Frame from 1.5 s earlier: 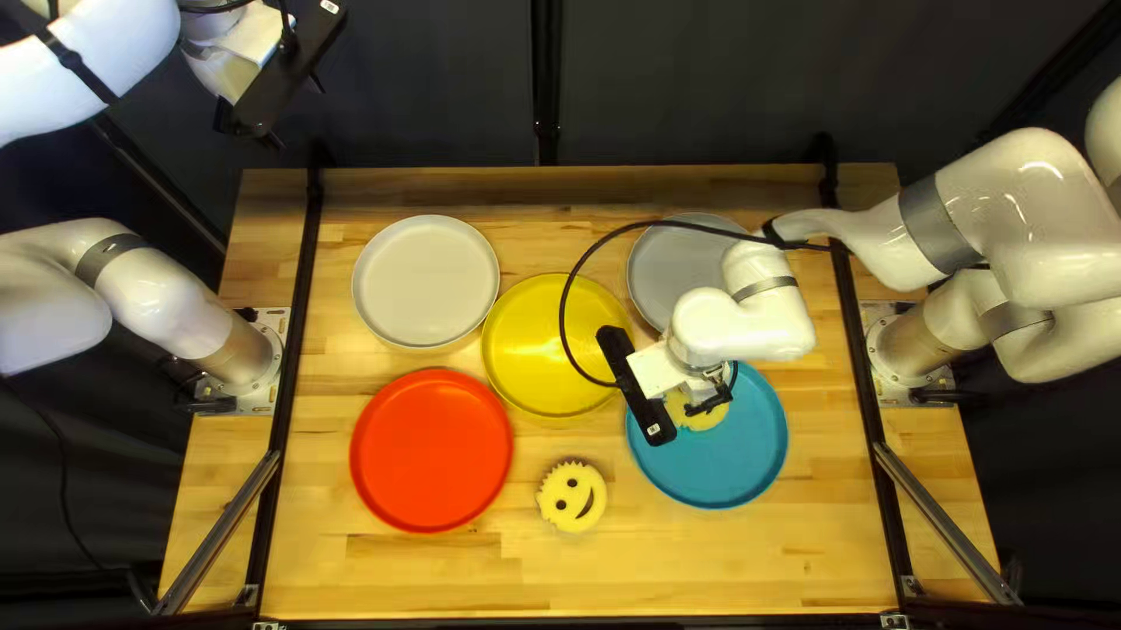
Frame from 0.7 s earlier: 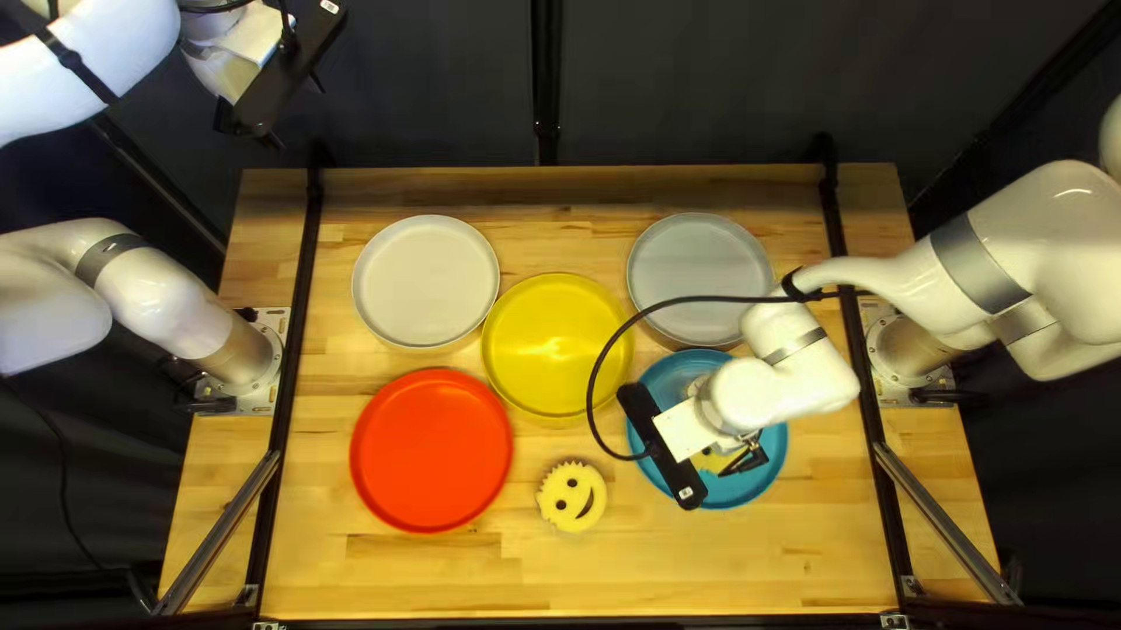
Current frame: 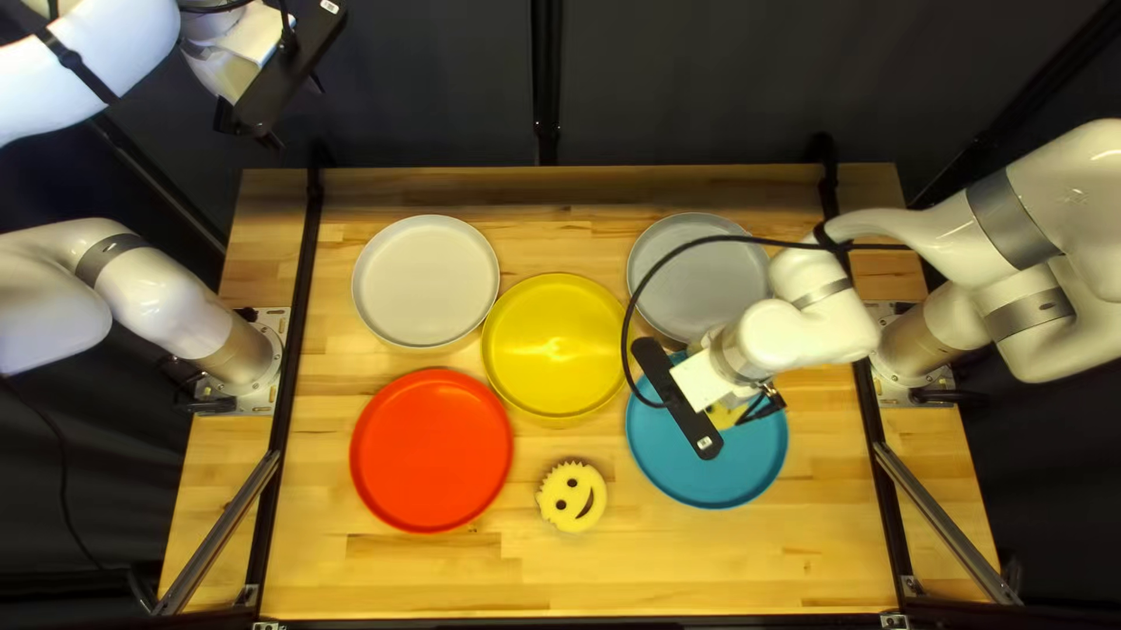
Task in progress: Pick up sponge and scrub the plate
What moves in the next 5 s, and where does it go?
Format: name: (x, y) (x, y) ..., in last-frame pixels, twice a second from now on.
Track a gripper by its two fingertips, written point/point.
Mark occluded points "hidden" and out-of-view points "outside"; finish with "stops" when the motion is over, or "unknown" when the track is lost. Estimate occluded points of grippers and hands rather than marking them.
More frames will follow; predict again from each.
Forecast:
yellow-green smiley sponge: (732, 401) (708, 387) (683, 373) (657, 360) (624, 349) (594, 340) (580, 343) (566, 346) (572, 343) (578, 335) (587, 323)
robot's right gripper: (708, 377)/(708, 377) (712, 395)/(712, 395) (669, 346)/(669, 346) (659, 337)/(659, 337) (628, 328)/(628, 328) (594, 313)/(594, 313) (591, 312)/(591, 312) (564, 321)/(564, 321) (566, 340)/(566, 340) (573, 308)/(573, 308) (578, 303)/(578, 303)

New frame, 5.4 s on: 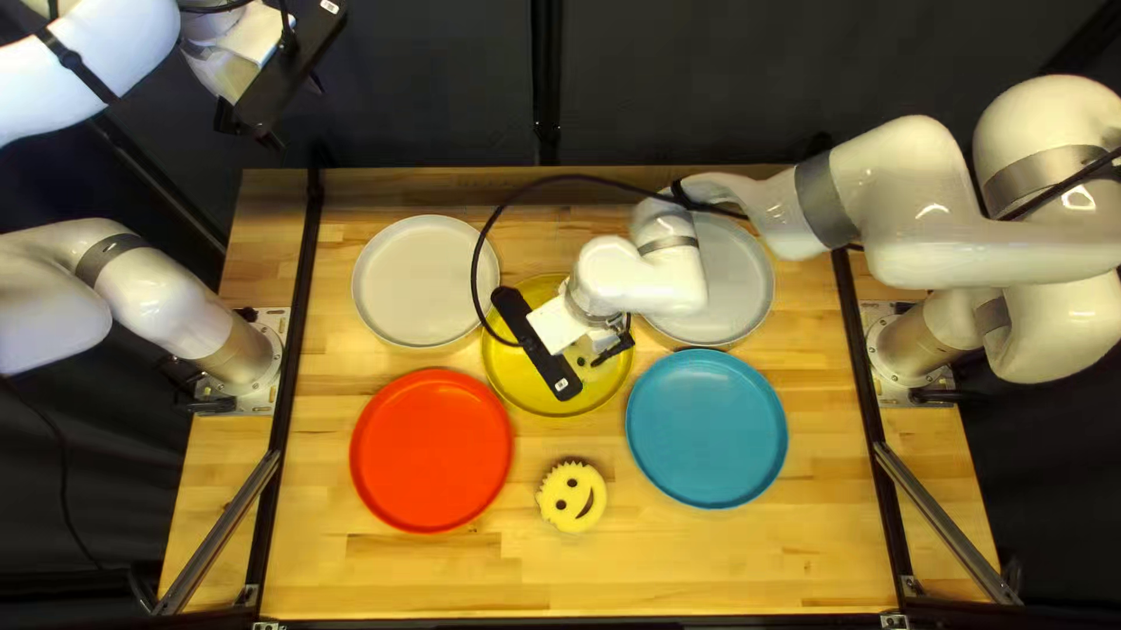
yellow-green smiley sponge: (595, 353) (589, 340) (579, 318) (573, 328) (562, 326) (552, 328) (546, 340) (539, 328) (537, 351) (541, 352) (545, 330)
robot's right gripper: (580, 331)/(580, 331) (578, 318)/(578, 318) (574, 292)/(574, 292) (566, 318)/(566, 318) (548, 314)/(548, 314) (551, 302)/(551, 302) (543, 319)/(543, 319) (538, 299)/(538, 299) (535, 329)/(535, 329) (539, 322)/(539, 322) (544, 297)/(544, 297)

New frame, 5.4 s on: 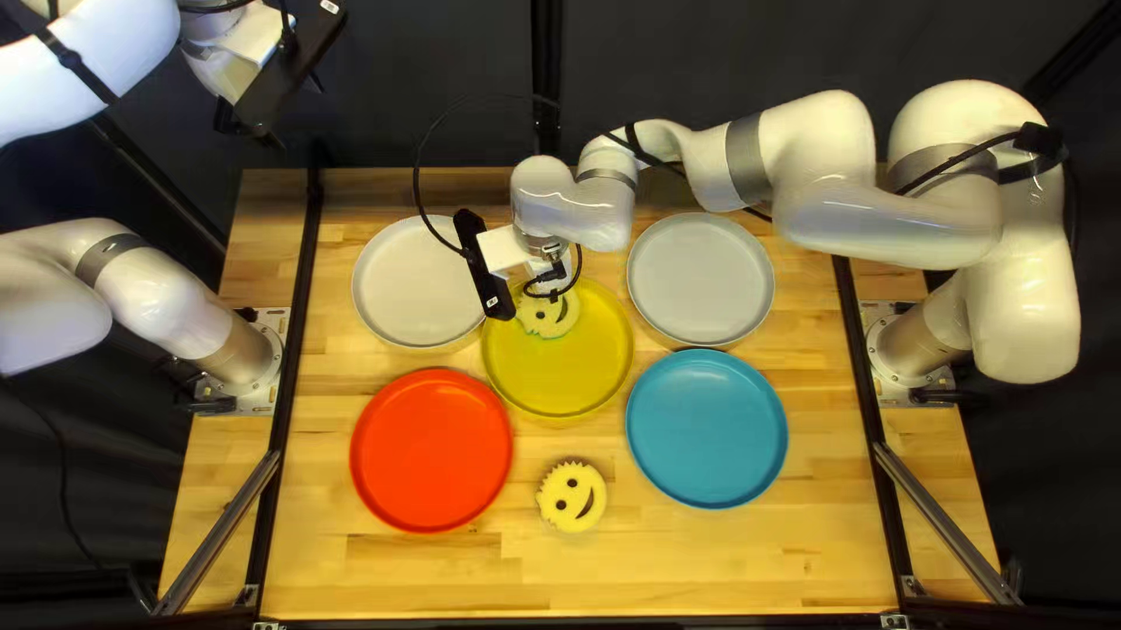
yellow-green smiley sponge: (548, 311) (545, 331) (543, 357) (551, 325) (559, 329) (571, 347) (578, 338) (580, 320) (595, 359) (574, 330) (568, 310)
robot's right gripper: (546, 287)/(546, 287) (542, 309)/(542, 309) (536, 341)/(536, 341) (545, 300)/(545, 300) (552, 296)/(552, 296) (567, 337)/(567, 337) (568, 304)/(568, 304) (573, 296)/(573, 296) (585, 339)/(585, 339) (566, 311)/(566, 311) (564, 281)/(564, 281)

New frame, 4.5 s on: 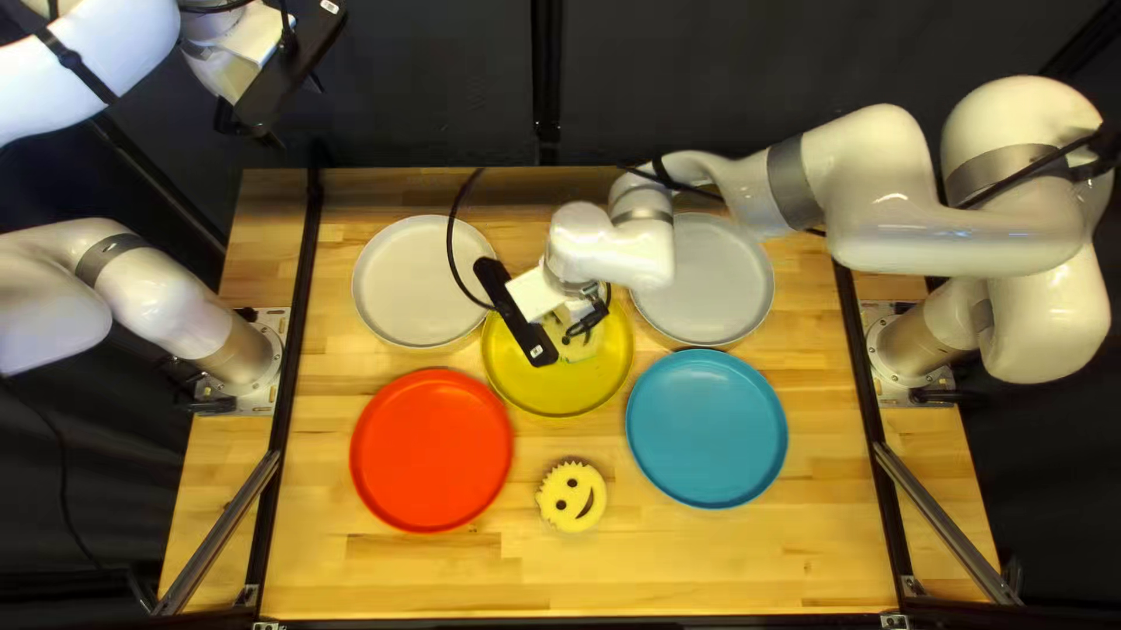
yellow-green smiley sponge: (575, 331) (569, 310) (567, 323) (575, 343) (580, 290) (585, 238) (588, 216) stops
robot's right gripper: (566, 313)/(566, 313) (564, 282)/(564, 282) (564, 301)/(564, 301) (568, 326)/(568, 326) (583, 247)/(583, 247) (586, 202)/(586, 202) (606, 203)/(598, 157) (694, 172)/(687, 127) (811, 148)/(799, 102) (901, 135)/(897, 82) (875, 151)/(871, 97)

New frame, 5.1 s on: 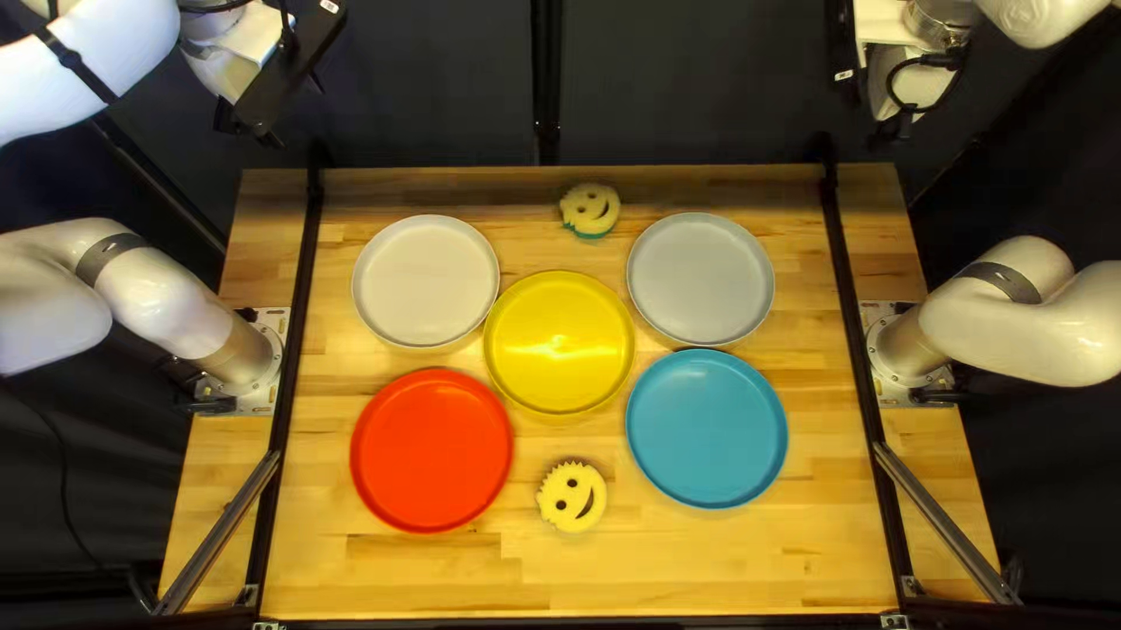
robot's left gripper: (311, 90)/(270, 142) (355, 123)/(314, 176) (478, 251)/(434, 305) (499, 285)/(454, 337) (544, 381)/(497, 434) (571, 432)/(523, 484) (581, 496)/(532, 548) (570, 505)/(531, 556) (567, 495)/(531, 544) (549, 515)/(549, 515) (549, 515)/(549, 515)

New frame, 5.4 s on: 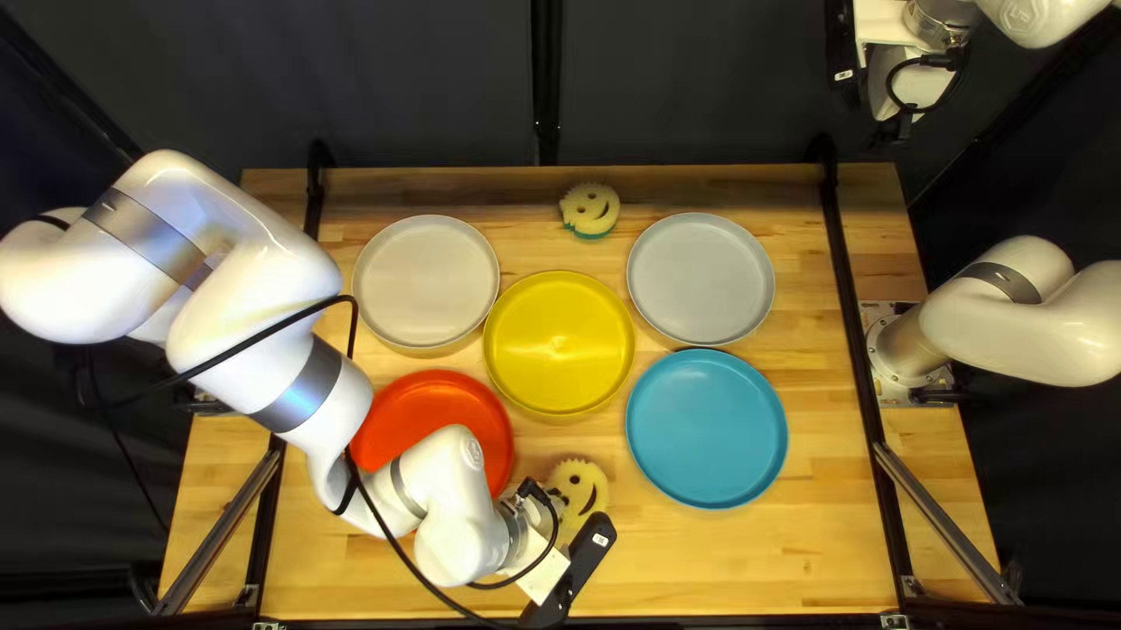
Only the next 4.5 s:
yellow spiky smiley sponge: (575, 493) (578, 492) (578, 492) (578, 492) (565, 490) (513, 479) (486, 471) (468, 466) (468, 469) (457, 476)
robot's left gripper: (564, 491)/(529, 541) (564, 491)/(528, 541) (568, 487)/(534, 537) (554, 510)/(554, 510) (547, 510)/(547, 510) (494, 499)/(494, 499) (446, 484)/(446, 484) (442, 480)/(442, 480) (442, 485)/(442, 485) (428, 490)/(428, 490)

